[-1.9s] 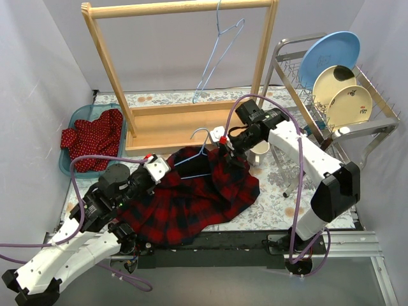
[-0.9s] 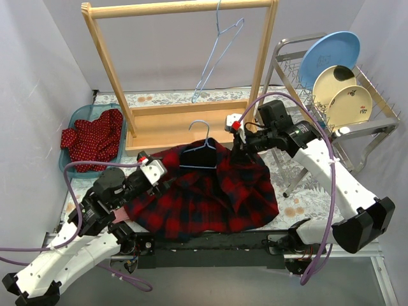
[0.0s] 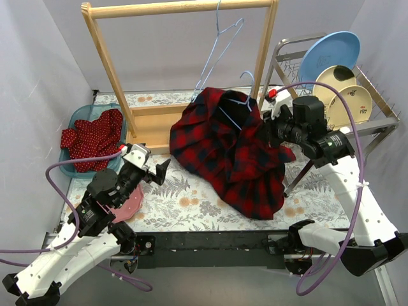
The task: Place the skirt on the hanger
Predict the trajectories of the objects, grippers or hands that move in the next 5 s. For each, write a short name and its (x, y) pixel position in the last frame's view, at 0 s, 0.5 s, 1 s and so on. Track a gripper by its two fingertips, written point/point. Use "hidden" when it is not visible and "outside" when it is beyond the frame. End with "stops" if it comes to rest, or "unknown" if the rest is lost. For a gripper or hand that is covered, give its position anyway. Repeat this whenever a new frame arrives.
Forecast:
red and black plaid skirt: (232, 150) (241, 125) (246, 109) (248, 99) (249, 87) (249, 80) (248, 85) (247, 89) stops
light blue wire hanger: (239, 108) (247, 77) (249, 56) (248, 45) (249, 34) (249, 29) (248, 33) (245, 36) stops
robot's left gripper: (146, 144)/(170, 158) (143, 145)/(168, 155) (144, 146)/(169, 156) (144, 147)/(169, 156) (145, 147)/(170, 157) (145, 147)/(170, 157) (146, 148)/(171, 157) (147, 148)/(171, 158) (148, 149)/(172, 157) (137, 141)/(162, 139) (98, 146)/(117, 133)
robot's right gripper: (256, 133)/(257, 133) (257, 104)/(258, 104) (257, 85)/(258, 85) (256, 72)/(256, 72) (257, 64)/(257, 64) (258, 57)/(259, 57) (256, 62)/(256, 62) (262, 54)/(271, 52) (254, 74)/(267, 64) (232, 159)/(232, 141) (218, 201)/(214, 186)

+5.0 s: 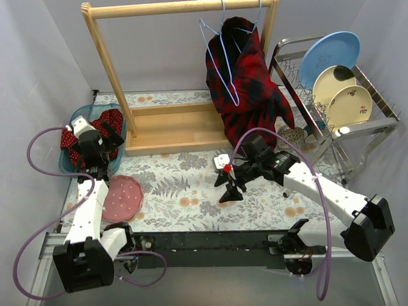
red polka dot skirt: (94, 140) (94, 140) (95, 138) (97, 123) (134, 106) (176, 166) (189, 196) (192, 198) stops
robot's left gripper: (97, 147)/(115, 133) (90, 156)/(100, 141) (91, 144)/(92, 143) (75, 97)/(76, 96) (116, 89)/(118, 89) (161, 139)/(162, 139) (182, 171)/(187, 171) (157, 166)/(174, 162) (156, 184)/(172, 175) (134, 173)/(151, 161) (117, 174)/(133, 158)
robot's right gripper: (218, 201)/(214, 186) (219, 203)/(214, 187) (219, 202)/(214, 187) (220, 201)/(215, 185) (225, 192)/(222, 176) (233, 181)/(232, 166) (234, 180)/(234, 165) (232, 185)/(230, 170) (209, 197)/(207, 184) (178, 197)/(172, 186) (174, 200)/(169, 192)

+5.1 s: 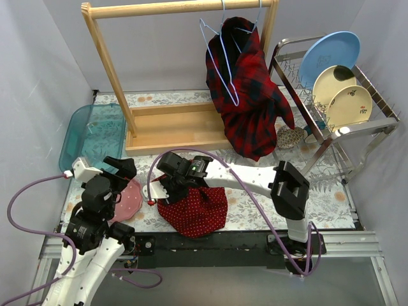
red polka dot skirt: (192, 198) (194, 197) (203, 190) (211, 184) (214, 175) (215, 176) (218, 181) (218, 181) (194, 155) (184, 150) (190, 170)
robot's left gripper: (115, 174)/(131, 158) (114, 175)/(129, 159) (132, 170)/(150, 159) (175, 176)/(184, 172) (186, 190)/(190, 187) (170, 167)/(183, 164) (177, 178)/(190, 173) (178, 180)/(186, 176) (159, 130)/(160, 130) (132, 117)/(134, 116) (129, 129)/(130, 129)
robot's right gripper: (173, 197)/(168, 188) (172, 193)/(172, 193) (213, 157)/(213, 157) (215, 165)/(215, 165) (192, 131)/(192, 131) (229, 157)/(229, 157) (232, 163)/(232, 163) (230, 166)/(230, 166) (230, 142)/(230, 142) (228, 118)/(228, 118) (238, 135)/(238, 135)

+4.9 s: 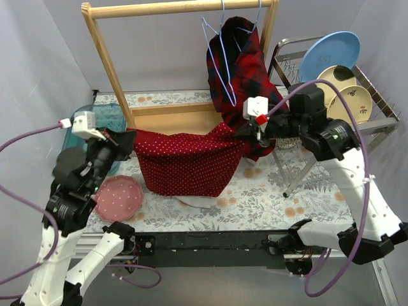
red polka dot skirt: (188, 163) (194, 192) (194, 196) (194, 195) (194, 195) (194, 195) (194, 194) (194, 192) (194, 188) stops
robot's left gripper: (134, 130)/(135, 130) (167, 134)/(168, 134) (165, 143)/(181, 137) (156, 177)/(172, 168) (144, 199)/(158, 185) (142, 201)/(157, 187) (142, 202)/(158, 188) (146, 207)/(164, 195) (148, 212)/(163, 203) (151, 213)/(168, 201) (160, 219)/(172, 211)
robot's right gripper: (232, 134)/(232, 134) (233, 152)/(233, 152) (234, 160)/(240, 143) (233, 234)/(222, 222) (225, 234)/(217, 225) (225, 236)/(219, 230) (228, 215)/(223, 209) (226, 218)/(224, 215) (226, 207)/(226, 207) (231, 193)/(231, 193) (231, 188)/(231, 188)

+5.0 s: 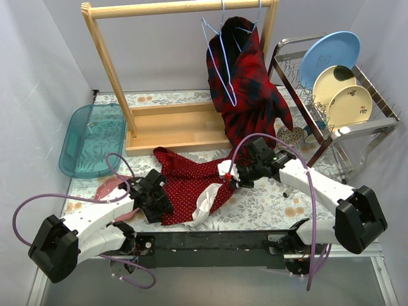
red polka dot skirt: (194, 185) (193, 184) (191, 181) (189, 178) (187, 184) (189, 211) (189, 210) (189, 208) (188, 206) (188, 204) (188, 202)
robot's left gripper: (162, 220)/(172, 213) (168, 209)/(170, 208) (164, 189)/(166, 188) (143, 159)/(145, 158) (155, 156)/(156, 155) (174, 187)/(176, 186) (177, 179)/(179, 178) (177, 173)/(179, 172) (177, 170)/(178, 169) (170, 173)/(181, 165) (165, 174)/(182, 167)
robot's right gripper: (230, 187)/(230, 187) (231, 186)/(231, 186) (230, 174)/(230, 174) (233, 150)/(233, 150) (236, 169)/(236, 169) (241, 199)/(240, 198) (217, 198)/(217, 198) (213, 188)/(213, 188) (217, 190)/(216, 179) (220, 179)/(220, 170) (219, 182)/(220, 176)

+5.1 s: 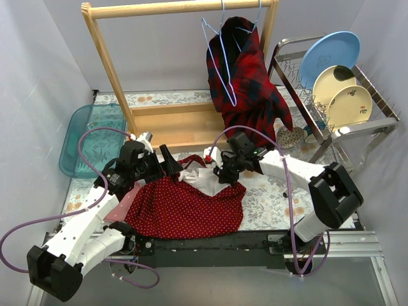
red polka dot skirt: (188, 202) (188, 202) (188, 202) (188, 201) (188, 202) (188, 202) (190, 193) (193, 165) (198, 153) (199, 160) (207, 185)
robot's left gripper: (165, 174)/(182, 168) (171, 179)/(187, 174) (173, 172)/(185, 169) (178, 169)/(179, 169) (178, 164)/(179, 164) (177, 168)/(178, 168) (161, 162)/(162, 161) (142, 137)/(143, 136) (150, 115)/(151, 114) (142, 125)/(143, 125) (151, 143)/(152, 143)
robot's right gripper: (219, 182)/(219, 178) (208, 187)/(208, 187) (211, 187)/(211, 186) (216, 185)/(216, 178) (228, 183)/(229, 172) (230, 188)/(230, 187) (232, 165)/(232, 165) (248, 139)/(248, 139) (254, 121)/(254, 121) (254, 121)/(254, 121) (264, 147)/(264, 147)

